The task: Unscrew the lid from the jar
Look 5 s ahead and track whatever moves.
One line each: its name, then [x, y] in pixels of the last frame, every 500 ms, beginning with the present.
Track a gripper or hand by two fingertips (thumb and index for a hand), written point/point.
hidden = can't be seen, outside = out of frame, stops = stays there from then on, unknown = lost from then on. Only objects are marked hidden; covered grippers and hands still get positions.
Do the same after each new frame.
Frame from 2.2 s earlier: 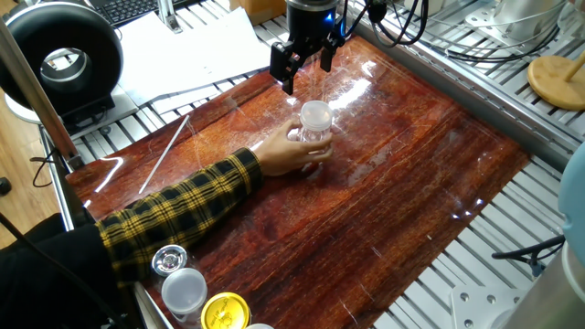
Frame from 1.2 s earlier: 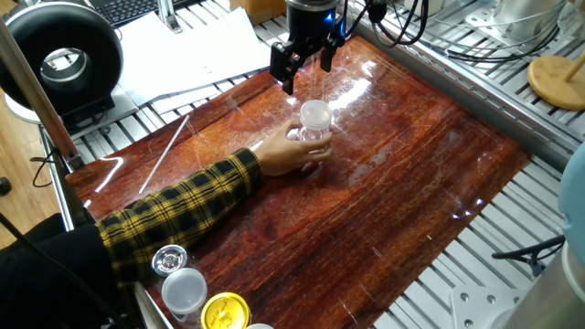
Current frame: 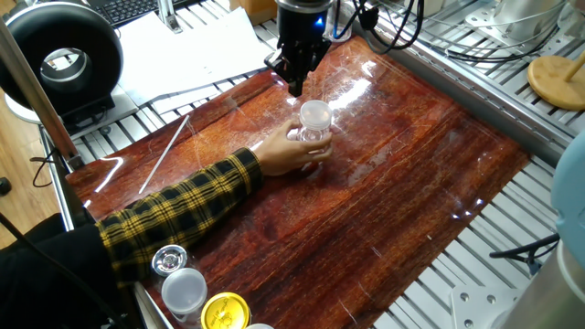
gripper: [293, 93]/[294, 93] [295, 94]/[296, 94] [297, 96]/[297, 96] [298, 94]/[299, 94] [295, 96]/[299, 94] [296, 99]/[305, 93] [302, 107]/[313, 99] [305, 113]/[318, 103] [316, 113]/[329, 99] [314, 115]/[329, 97] [308, 118]/[324, 98]

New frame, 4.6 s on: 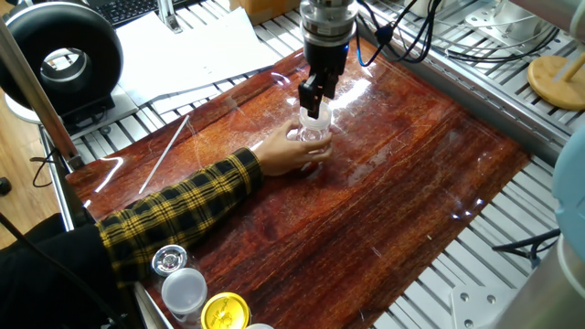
clear plastic jar: [314, 135] [314, 135] [314, 135] [315, 135] [319, 137] [335, 147] [347, 155] stops
translucent white jar lid: [316, 115] [316, 115] [316, 115] [316, 115] [320, 117] [338, 127] [353, 135] stops
human hand: [301, 122]/[331, 136] [301, 122]/[331, 136] [301, 122]/[331, 136] [301, 122]/[331, 136] [305, 125]/[335, 140] [322, 135]/[350, 152] [335, 143]/[363, 163] stops
gripper: [313, 115]/[329, 97] [307, 118]/[324, 98] [308, 120]/[324, 96] [307, 122]/[322, 99] [306, 123]/[321, 101] [306, 123]/[321, 101] [307, 123]/[322, 102] [313, 126]/[328, 104] [312, 128]/[328, 107] [312, 129]/[328, 108] [301, 127]/[318, 107]

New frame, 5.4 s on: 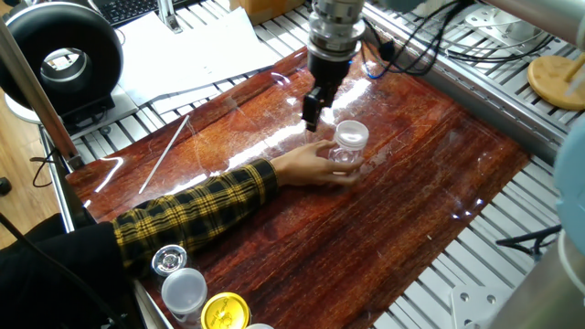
clear plastic jar: [346, 155] [343, 148] [326, 138] [310, 127] [319, 132] [329, 137] [330, 137] [329, 137] [327, 137] [325, 135] [321, 133]
translucent white jar lid: [352, 135] [346, 127] [329, 117] [311, 106] [321, 112] [332, 118] [333, 118] [332, 118] [330, 117] [328, 115] [324, 113]
human hand: [335, 143]/[361, 163] [328, 137]/[357, 154] [313, 128]/[344, 140] [297, 119]/[330, 127] [304, 122]/[339, 132] [311, 124]/[348, 136] [311, 123]/[349, 136] [310, 123]/[348, 135] [309, 122]/[347, 134] [306, 121]/[344, 132] [302, 121]/[341, 130]
gripper: [310, 128]/[326, 108] [324, 132]/[339, 111] [334, 132]/[348, 112] [334, 131]/[349, 111] [322, 129]/[337, 109] [322, 129]/[336, 108] [315, 126]/[330, 105] [317, 128]/[330, 107] [321, 128]/[333, 109] [321, 125]/[330, 110] [319, 118]/[319, 118]

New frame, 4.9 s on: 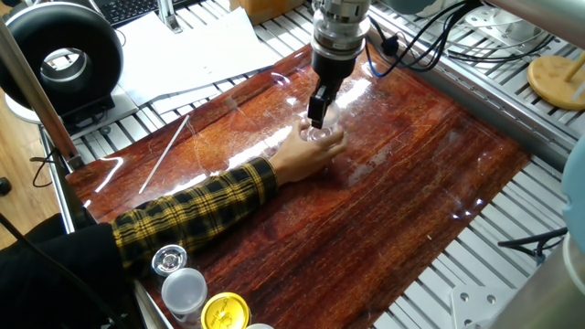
clear plastic jar: [322, 133] [319, 133] [316, 132] [312, 131] [309, 131] [305, 131] [301, 131] stops
translucent white jar lid: [324, 113] [320, 112] [316, 111] [313, 110] [310, 110] [305, 110] [301, 111] stops
human hand: [303, 121]/[342, 131] [300, 120]/[339, 129] [298, 120]/[335, 128] [294, 119]/[331, 126] [290, 118]/[328, 124] [287, 118]/[324, 123] [283, 118]/[321, 124] stops
gripper: [320, 119]/[321, 117] [317, 118]/[317, 118] [314, 117]/[314, 117] [311, 116]/[311, 115] [307, 115]/[307, 114] [301, 116]/[301, 116] [294, 118]/[294, 118] [291, 119]/[291, 118] [291, 119]/[291, 119] [294, 120]/[293, 118] [300, 121]/[299, 117]

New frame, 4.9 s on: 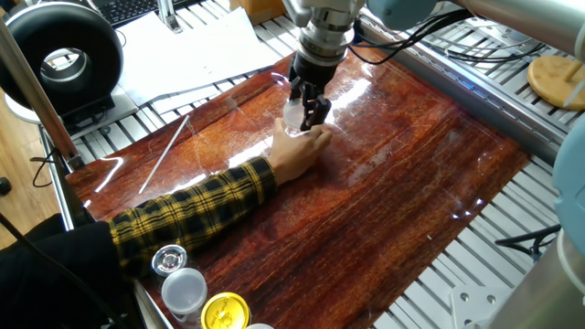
clear plastic jar: [298, 133] [304, 135] [307, 136] [309, 138] [310, 139] [309, 139] [312, 140] [314, 141] stops
translucent white jar lid: [298, 113] [305, 115] [309, 117] [311, 120] [311, 122] [311, 122] [313, 122] [315, 123] [321, 125] stops
human hand: [279, 119]/[318, 127] [285, 119]/[324, 129] [288, 120]/[326, 130] [290, 121]/[328, 132] [290, 122]/[328, 133] [290, 122]/[328, 133] [292, 123]/[330, 133] [294, 124]/[332, 134] [298, 127]/[335, 139] stops
gripper: [298, 121]/[297, 117] [306, 122]/[305, 117] [312, 119]/[312, 116] [310, 125]/[312, 123] [310, 126]/[312, 124] [308, 127]/[313, 122] [308, 132]/[319, 116] [308, 134]/[320, 113] [309, 136]/[321, 112] [308, 134]/[323, 112] [305, 132]/[327, 115]

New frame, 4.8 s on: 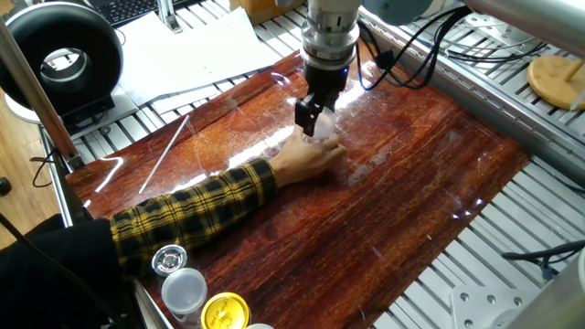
translucent white jar lid: [320, 122] [322, 122] [324, 122] [324, 121] [320, 118] [315, 115] stops
gripper: [307, 132]/[327, 113] [305, 130]/[330, 116] [309, 130]/[333, 116] [314, 128]/[331, 119] [314, 121]/[320, 118] [309, 118]/[314, 115] [309, 117]/[313, 113] [309, 117]/[312, 112] [308, 118]/[311, 112] [311, 120]/[312, 114] [313, 121]/[313, 114]

